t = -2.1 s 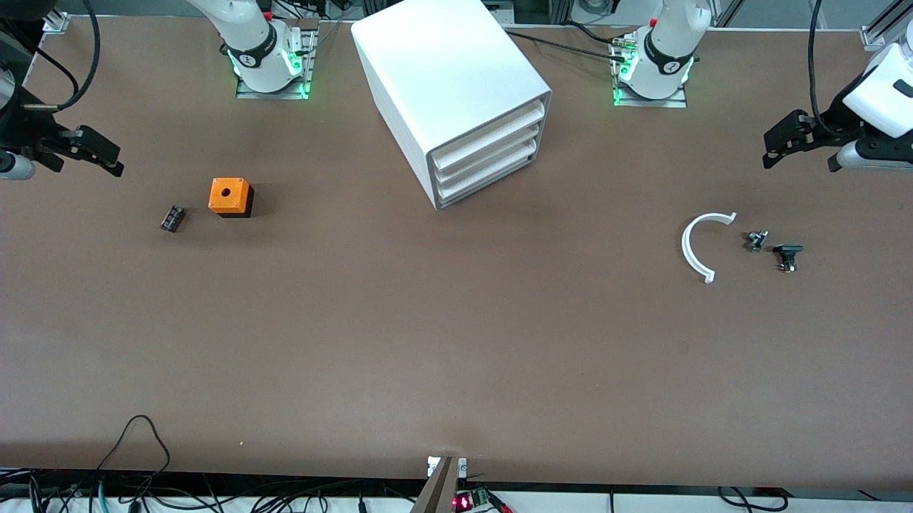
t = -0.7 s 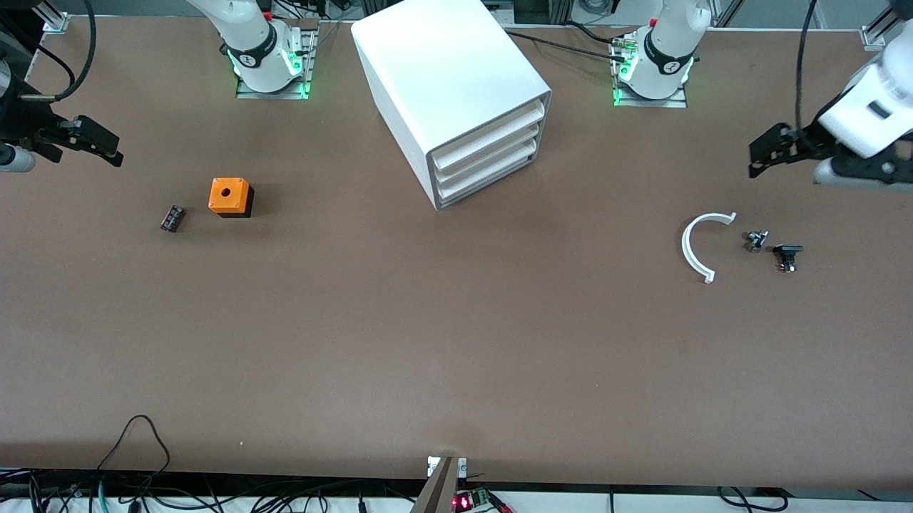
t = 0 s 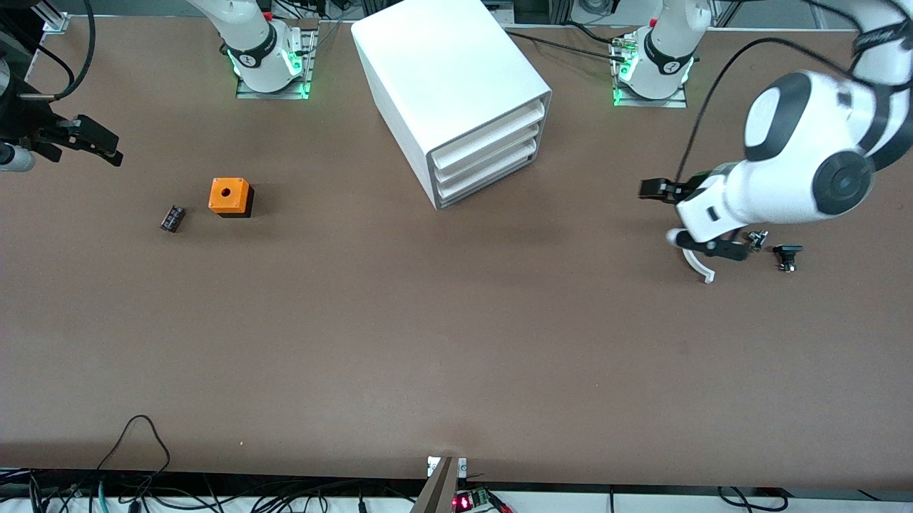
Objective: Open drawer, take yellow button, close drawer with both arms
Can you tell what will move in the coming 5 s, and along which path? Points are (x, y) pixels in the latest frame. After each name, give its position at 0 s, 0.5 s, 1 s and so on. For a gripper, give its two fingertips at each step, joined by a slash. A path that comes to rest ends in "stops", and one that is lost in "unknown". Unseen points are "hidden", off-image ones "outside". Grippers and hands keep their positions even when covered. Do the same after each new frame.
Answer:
white top drawer: (465, 88) (465, 88) (465, 88) (481, 115) (497, 143) (509, 165) stops
yellow button with black body: hidden hidden hidden hidden (483, 145) (495, 167) (495, 167) (495, 167) hidden (495, 167) (495, 167)
robot's left gripper: (642, 193)/(684, 203) (540, 155)/(568, 164) (510, 125)/(529, 138) (504, 118)/(511, 123) (545, 172)/(548, 174) (557, 204)/(572, 212) (663, 230)/(700, 249) (778, 174)/(836, 189) (793, 173)/(855, 180) stops
robot's right gripper: (61, 157)/(117, 161) (60, 157)/(117, 162) (69, 161)/(125, 165) (84, 168)/(139, 170) (99, 177)/(152, 179) (157, 189)/(209, 184) (263, 209)/(311, 192) (432, 204)/(467, 165) (486, 189)/(495, 142) (494, 196)/(490, 152) (497, 187)/(489, 145)

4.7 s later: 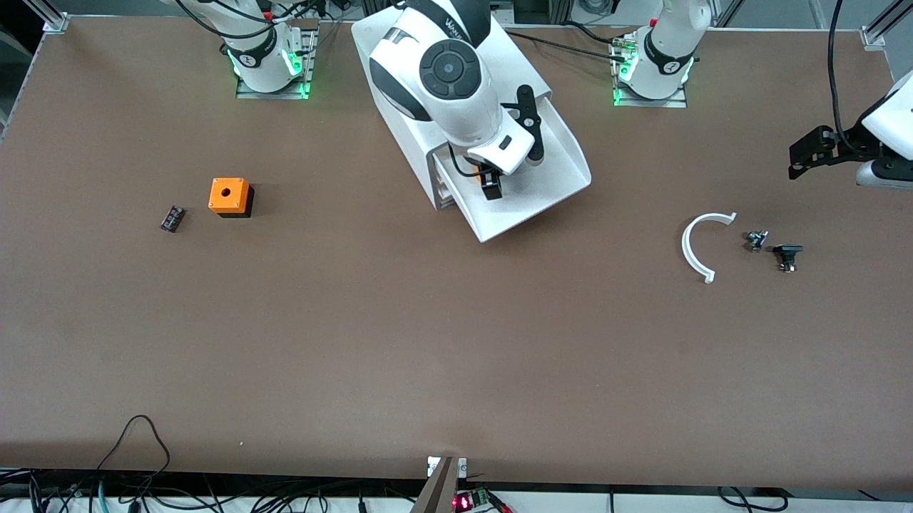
white top drawer: (509, 165) (509, 165) (509, 165) (509, 165) (509, 165) (509, 165) (509, 165) (509, 165) (509, 165) (501, 153) (482, 119)
yellow button with black body: (495, 167) (495, 167) (495, 167) (495, 168) (496, 169) (498, 167) hidden hidden (190, 254) (195, 250) hidden
robot's left gripper: (792, 175)/(854, 180) (793, 175)/(854, 180) (793, 175)/(854, 180) (793, 175)/(855, 180) (793, 175)/(854, 180) (793, 175)/(855, 180) (788, 183)/(849, 188) (667, 244)/(715, 241) (570, 257)/(609, 246) (527, 226)/(566, 217) (499, 183)/(539, 181)
robot's right gripper: (495, 190)/(488, 147) (496, 190)/(488, 149) (494, 195)/(487, 154) (507, 186)/(498, 150) (504, 180)/(499, 162) (509, 176)/(504, 158) (441, 215)/(445, 194) (295, 281)/(312, 263) (202, 279)/(222, 271) (185, 269)/(204, 261) (193, 271)/(210, 263)

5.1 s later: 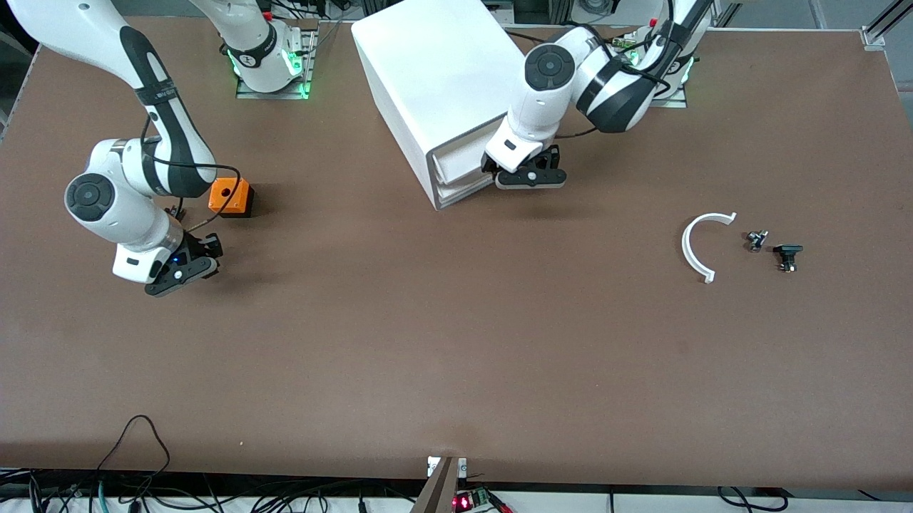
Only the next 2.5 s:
white top drawer: (476, 110) (469, 95) (465, 88) stops
robot's left gripper: (495, 176)/(535, 175) (486, 161)/(526, 162) (510, 189)/(550, 186) (617, 231)/(663, 226) (752, 175)/(811, 180) (762, 160)/(823, 167)
robot's right gripper: (197, 272)/(213, 264) (207, 268)/(226, 260) (196, 268)/(235, 257) (184, 259)/(228, 252) (151, 234)/(202, 231) (64, 218)/(116, 225)

